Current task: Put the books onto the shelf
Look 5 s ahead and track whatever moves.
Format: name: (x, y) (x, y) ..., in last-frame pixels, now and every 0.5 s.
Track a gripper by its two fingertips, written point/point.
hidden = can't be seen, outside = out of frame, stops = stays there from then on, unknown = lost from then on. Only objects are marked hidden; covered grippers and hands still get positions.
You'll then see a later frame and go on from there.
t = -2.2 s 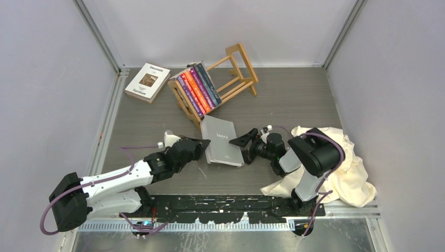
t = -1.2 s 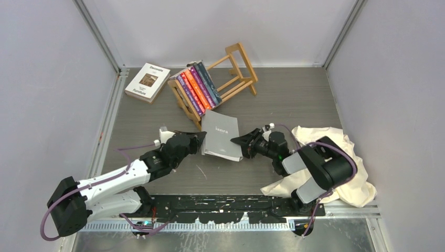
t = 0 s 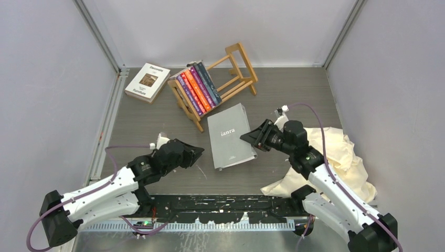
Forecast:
grey book: (232, 136) (239, 110) (240, 82) (233, 60) (224, 61) (215, 63) (214, 70) stops
robot's left gripper: (201, 152)/(202, 149) (194, 141)/(196, 137) (180, 128)/(183, 124) (171, 122)/(174, 118) (170, 118)/(172, 114) (168, 120)/(170, 116) (170, 120)/(171, 116) (170, 120)/(171, 117) (168, 121)/(170, 116) (155, 121)/(157, 109) (152, 112)/(150, 101)
robot's right gripper: (241, 137)/(245, 139) (248, 113)/(253, 114) (247, 84)/(252, 85) (238, 58)/(244, 58) (224, 60)/(230, 58) (217, 71)/(222, 69) (216, 83)/(222, 81) (214, 82)/(224, 77) (215, 78)/(226, 72) (218, 67)/(231, 61) (219, 65)/(232, 60)

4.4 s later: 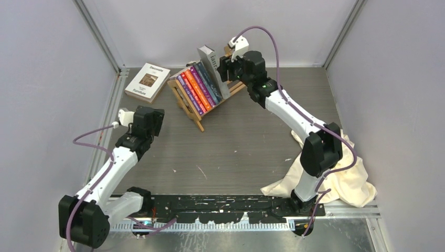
white Decorate Furniture book: (147, 82) (147, 82) (147, 82) (147, 81) (146, 80) (145, 79) (141, 78) (129, 74) (122, 66) (135, 59) (153, 55)
robot's left gripper: (158, 122)/(161, 110) (151, 112)/(149, 101) (153, 102)/(150, 91) (148, 100)/(145, 90) (148, 94)/(148, 92) (147, 92)/(147, 91) (141, 92)/(140, 92) (124, 91)/(124, 91) (116, 89)/(116, 88) (128, 78)/(128, 78) (143, 76)/(143, 75)
robot's right gripper: (218, 69)/(230, 63) (219, 65)/(232, 60) (219, 66)/(233, 60) (218, 69)/(231, 64) (218, 71)/(231, 66) (219, 70)/(232, 66) (223, 66)/(237, 61) (222, 71)/(235, 66) (205, 65)/(218, 63) (191, 64)/(202, 67) (189, 62)/(198, 67)

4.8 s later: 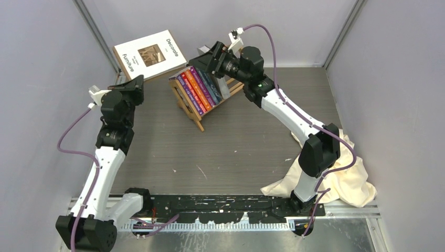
white Decorate Furniture book: (150, 56) (157, 54) (163, 52) (173, 53) (178, 52) (181, 50) (186, 50) (193, 52) (204, 52) (208, 69) (210, 85)
robot's left gripper: (141, 77)/(141, 76) (145, 75)/(145, 74) (154, 74)/(153, 73) (163, 73)/(163, 73) (169, 74)/(169, 73) (170, 75)/(169, 73) (167, 78)/(165, 70) (163, 82)/(161, 73) (153, 80)/(152, 67) (156, 63)/(151, 51) (173, 62)/(165, 54)
robot's right gripper: (189, 62)/(199, 67) (188, 63)/(198, 68) (187, 62)/(196, 69) (185, 63)/(194, 70) (187, 60)/(192, 66) (189, 59)/(192, 63) (194, 58)/(197, 61) (200, 58)/(203, 62) (217, 56)/(219, 58) (220, 71)/(222, 73) (225, 87)/(227, 88)

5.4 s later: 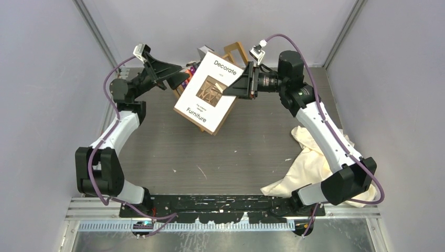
white Decorate Furniture book: (209, 93) (206, 97) (199, 103) (198, 101) (199, 99) (201, 96) (204, 90) (199, 82) (198, 76) stops
robot's left gripper: (189, 74)/(181, 66) (192, 84)/(186, 75) (194, 88)/(189, 80) (194, 89)/(192, 85) (195, 87)/(193, 84) (195, 84)/(194, 81) (192, 81)/(193, 78) (185, 77)/(187, 73) (184, 69)/(186, 65) (184, 70)/(186, 65) (181, 71)/(184, 66)
robot's right gripper: (223, 93)/(226, 94) (220, 98)/(222, 100) (212, 100)/(215, 102) (209, 97)/(212, 98) (208, 94)/(212, 97) (210, 89)/(216, 93) (217, 81)/(226, 86) (231, 79)/(246, 83) (229, 90)/(250, 82) (207, 118)/(224, 100) (192, 121)/(208, 102)

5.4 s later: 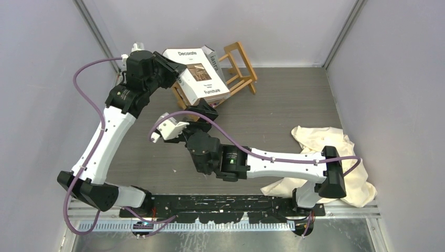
white Decorate Furniture book: (197, 76) (199, 78) (198, 77) (197, 75) (196, 76) (197, 77) (207, 67) (217, 56) (229, 41) (234, 37) (228, 47)
robot's left gripper: (182, 71)/(185, 66) (184, 74)/(188, 69) (184, 72)/(187, 67) (182, 70)/(186, 65) (180, 70)/(183, 66) (179, 71)/(185, 63) (168, 63)/(175, 52) (154, 63)/(160, 51) (148, 71)/(154, 60) (145, 78)/(151, 67) (142, 78)/(147, 68)
robot's right gripper: (186, 116)/(201, 97) (186, 103)/(202, 85) (191, 96)/(206, 80) (194, 93)/(202, 83) (193, 92)/(201, 82) (195, 90)/(203, 81) (204, 85)/(213, 76) (216, 75)/(225, 67) (228, 59)/(239, 53) (233, 52)/(244, 48) (228, 58)/(237, 54)

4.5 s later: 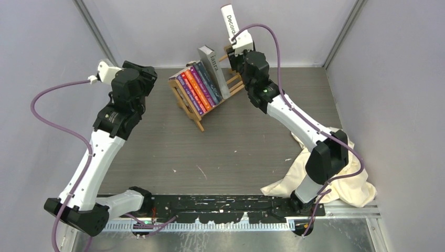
white Decorate Furniture book: (234, 37) (228, 47) (228, 50) (226, 54) (225, 58) (225, 59) (227, 65) stops
robot's left gripper: (145, 78)/(151, 67) (142, 78)/(147, 68) (141, 83)/(146, 73) (143, 82)/(147, 72) (144, 85)/(149, 75) (146, 89)/(150, 80) (147, 90)/(150, 81) (146, 90)/(150, 81) (146, 90)/(150, 81) (147, 93)/(150, 84) (146, 94)/(149, 85)
robot's right gripper: (233, 52)/(244, 48) (228, 58)/(237, 54) (223, 59)/(233, 56) (221, 65)/(230, 62) (223, 69)/(232, 67) (223, 72)/(233, 69) (224, 80)/(235, 76) (224, 73)/(235, 69) (222, 60)/(232, 57) (223, 64)/(229, 62) (223, 66)/(228, 63)

